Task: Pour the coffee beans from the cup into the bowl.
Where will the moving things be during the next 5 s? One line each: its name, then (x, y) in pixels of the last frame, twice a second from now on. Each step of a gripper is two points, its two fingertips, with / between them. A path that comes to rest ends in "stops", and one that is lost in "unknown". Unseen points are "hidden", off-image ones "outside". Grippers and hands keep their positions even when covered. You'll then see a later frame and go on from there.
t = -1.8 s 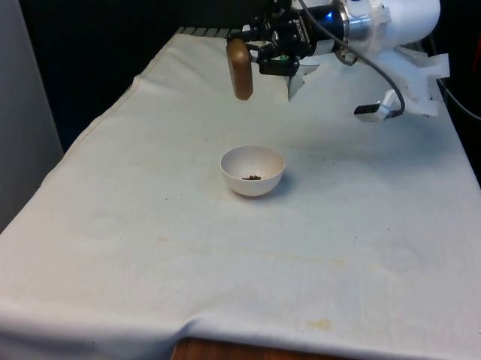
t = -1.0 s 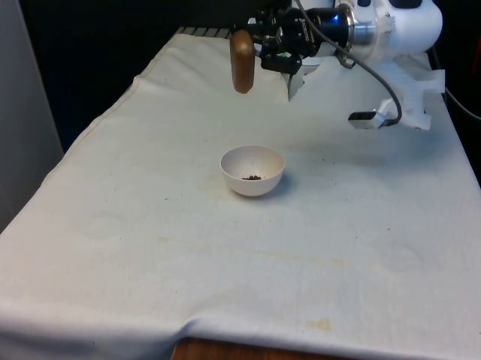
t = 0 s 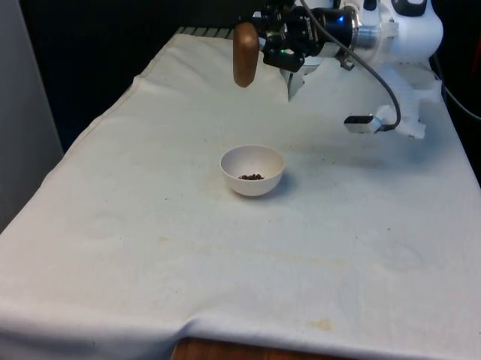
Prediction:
brown wooden cup: (246, 55) (247, 53) (248, 49) (246, 52) (247, 58) (250, 64) (253, 70) (256, 73) (258, 71) (259, 73) (259, 82)
black robot gripper: (239, 22)/(244, 31) (241, 20)/(245, 29) (241, 17)/(247, 26) (237, 20)/(243, 28) (237, 27)/(243, 35) (239, 34)/(246, 42) (241, 41)/(248, 48) (243, 45)/(250, 52) (246, 44)/(252, 51) (247, 48)/(253, 55) (246, 59)/(253, 65)

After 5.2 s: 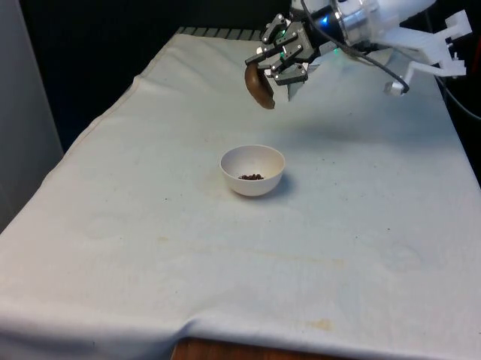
brown wooden cup: (259, 86) (256, 98) (253, 107) (251, 113) (250, 119) (247, 122) (245, 125) (243, 128) (241, 130) (239, 133) (237, 135)
black robot gripper: (246, 63)/(253, 69) (241, 77)/(248, 82) (237, 87)/(245, 92) (234, 94)/(242, 98) (232, 101)/(240, 104) (228, 106)/(237, 110) (226, 110)/(235, 114) (224, 115)/(233, 118) (222, 118)/(231, 121) (220, 121)/(229, 125) (217, 123)/(226, 127)

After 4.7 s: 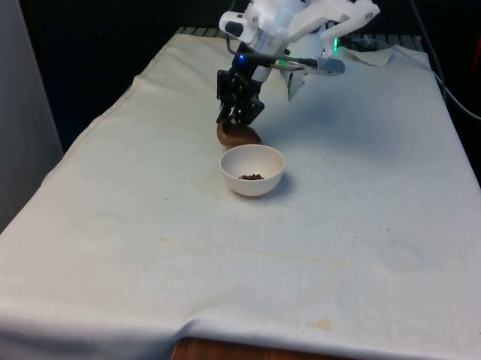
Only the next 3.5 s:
black robot gripper: (219, 122)/(228, 126) (216, 124)/(225, 128) (213, 120)/(226, 130) (210, 110)/(232, 132) (208, 90)/(233, 115) (214, 75)/(239, 100) (223, 72)/(247, 96) (231, 72)/(255, 95)

